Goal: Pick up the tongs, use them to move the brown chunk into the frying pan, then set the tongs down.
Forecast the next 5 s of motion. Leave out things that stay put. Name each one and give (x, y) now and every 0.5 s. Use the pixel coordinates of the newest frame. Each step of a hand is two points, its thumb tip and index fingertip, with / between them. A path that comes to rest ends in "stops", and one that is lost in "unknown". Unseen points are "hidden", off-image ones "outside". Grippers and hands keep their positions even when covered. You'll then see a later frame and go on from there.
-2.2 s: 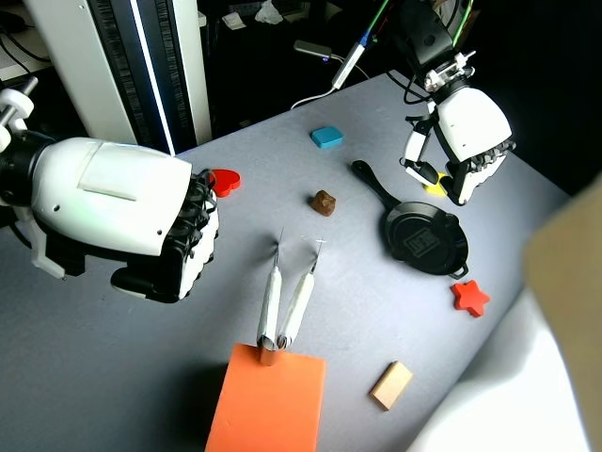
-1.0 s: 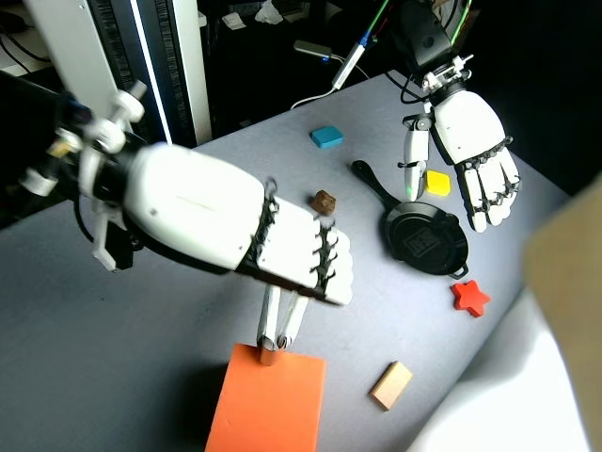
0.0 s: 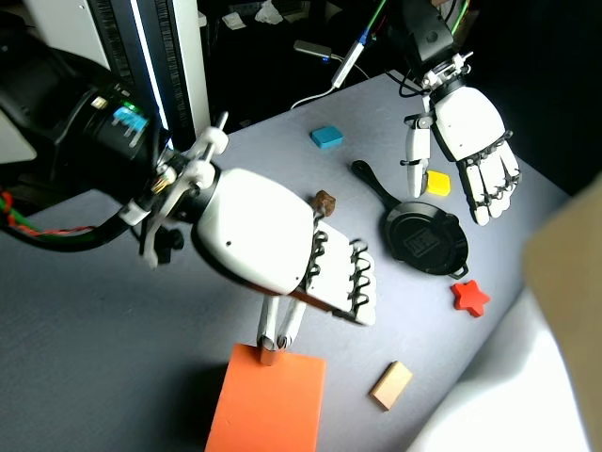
left robot hand: (287, 282)/(365, 264) (287, 287)/(373, 271) (273, 294)/(356, 282) (265, 296)/(350, 288) (261, 297)/(340, 292) (260, 297)/(334, 294) (260, 299)/(322, 297) (262, 296)/(312, 294) (261, 296)/(305, 292) stops

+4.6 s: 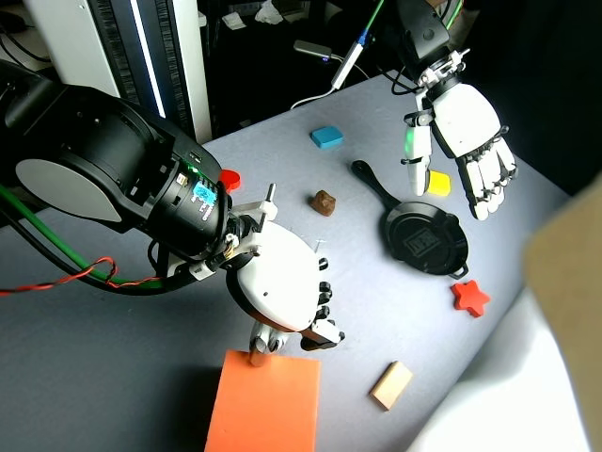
white and metal tongs: (280, 302) (279, 301) (280, 301) (282, 300) (285, 296) (286, 295) (285, 292) (292, 280) (304, 256) (318, 229) (326, 216)
left robot hand: (262, 292)/(303, 289) (262, 291)/(302, 288) (262, 290)/(303, 288) (264, 288)/(304, 285) (267, 284)/(308, 281) (269, 282)/(309, 279) (267, 280)/(309, 278) (274, 269)/(315, 267) (286, 246)/(328, 244) (299, 219)/(340, 218) (307, 207)/(348, 206)

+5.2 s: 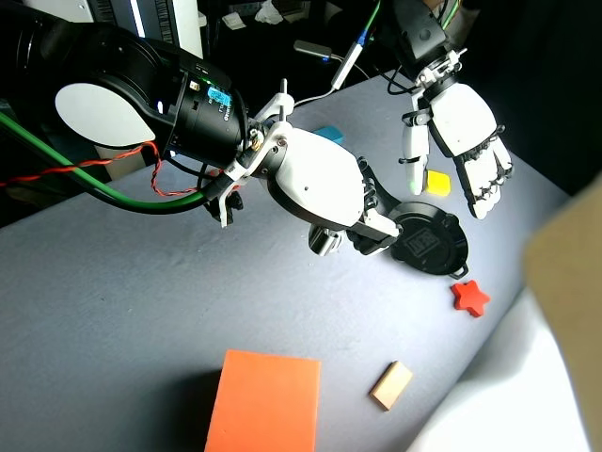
white and metal tongs: (328, 213) (328, 211) (325, 206) (322, 205) (323, 203) (319, 205) (314, 205) (311, 202) (313, 200) (323, 194) (360, 203)
left robot hand: (309, 204)/(350, 203) (308, 203)/(349, 202) (303, 201)/(345, 198) (300, 202)/(341, 196) (300, 202)/(341, 195) (299, 202)/(338, 196) (296, 201)/(334, 196) (294, 201)/(332, 195) (296, 199)/(334, 193) (301, 198)/(344, 187) (337, 206)/(386, 194)

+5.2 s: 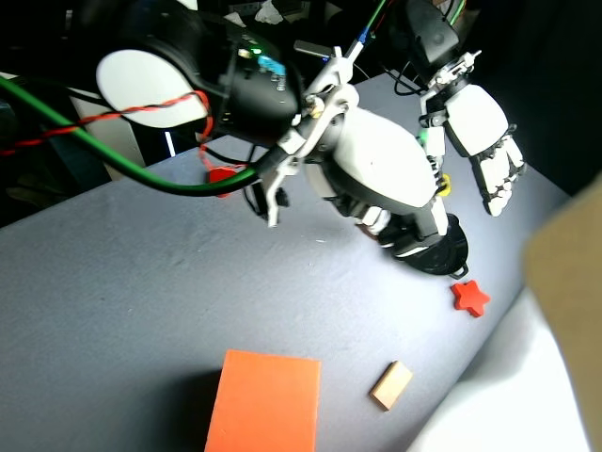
white and metal tongs: (374, 207) (418, 209) (416, 218) (415, 220) (415, 220) (415, 218) (415, 214) (416, 209) (360, 218) (316, 239) (294, 253)
brown chunk: (370, 226) (406, 227) (404, 234) stops
left robot hand: (352, 209)/(403, 197) (392, 209)/(446, 198) (393, 218)/(442, 208) (391, 221)/(445, 210) (390, 221)/(448, 210) (390, 219)/(449, 208) (389, 214)/(450, 203) (388, 209)/(451, 198) (334, 215)/(387, 203) (296, 234)/(343, 229) (278, 243)/(323, 245)
right robot hand: (431, 193)/(495, 215) (459, 184)/(522, 203) (469, 177)/(529, 190) (470, 177)/(529, 190) (470, 177)/(529, 191) (470, 178)/(530, 193) (468, 181)/(529, 198) (467, 185)/(528, 202) (442, 192)/(507, 214) (421, 194)/(484, 220) (416, 195)/(477, 221)

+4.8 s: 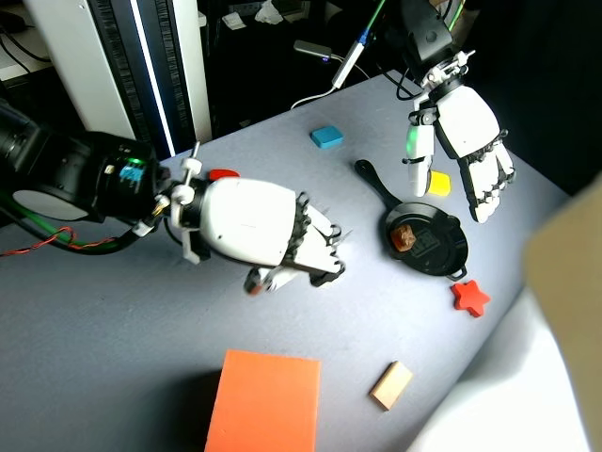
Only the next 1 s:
white and metal tongs: (295, 250) (292, 256) (289, 262)
left robot hand: (280, 241)/(325, 244) (275, 246)/(319, 248) (269, 251)/(314, 252)
right robot hand: (417, 195)/(481, 221) (414, 195)/(471, 222) (411, 195)/(462, 222)

